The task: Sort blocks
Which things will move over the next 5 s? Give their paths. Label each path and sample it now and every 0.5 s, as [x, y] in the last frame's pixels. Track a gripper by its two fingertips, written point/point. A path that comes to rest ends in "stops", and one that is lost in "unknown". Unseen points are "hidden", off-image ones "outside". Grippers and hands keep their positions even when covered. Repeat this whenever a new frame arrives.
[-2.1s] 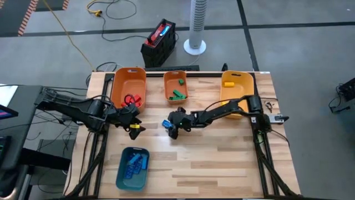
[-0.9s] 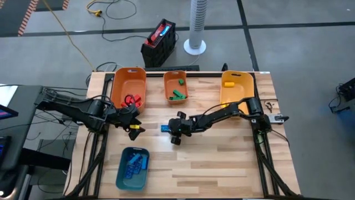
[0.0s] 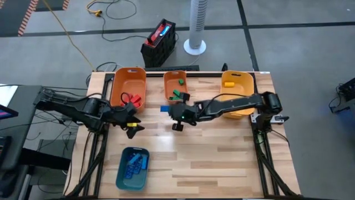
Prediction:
blue block: [166, 109] [165, 109] [165, 108] [165, 108] [164, 108] [150, 121] [123, 148] [129, 158] [134, 165] stops
robot's left gripper: [141, 122]/[145, 128] [152, 115]/[154, 121] [157, 103]/[158, 108] [165, 108]/[167, 112] [166, 107]/[167, 109] [155, 111]/[156, 113] [122, 146]/[123, 148] [128, 152]/[129, 155] [129, 153]/[132, 158] [137, 119]/[138, 125] [123, 100]/[123, 102]
robot's right gripper: [170, 113]/[171, 108] [168, 115]/[169, 109] [169, 110]/[170, 104] [169, 110]/[170, 105] [169, 113]/[170, 106] [170, 114]/[172, 102] [175, 107]/[178, 97] [174, 106]/[178, 96] [175, 105]/[180, 95] [191, 106]/[196, 98] [212, 99]/[215, 95]

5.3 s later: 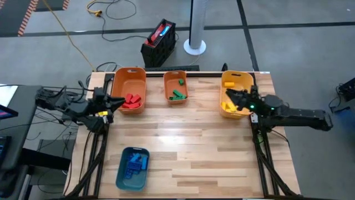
robot's left gripper: [126, 99]/[127, 101] [142, 108]/[142, 111] [159, 114]/[158, 116] [155, 120]/[155, 121] [150, 119]/[151, 120] [149, 113]/[149, 115] [149, 118]/[149, 120] [145, 125]/[144, 127] [144, 130]/[143, 132] stops
robot's right gripper: [225, 92]/[226, 89] [234, 93]/[233, 90] [233, 93]/[233, 91] [228, 99]/[230, 95] [225, 113]/[227, 107] [225, 116]/[227, 110] [225, 118]/[226, 110] [229, 134]/[226, 125] [229, 134]/[226, 125] [229, 134]/[226, 125] [227, 136]/[224, 127]

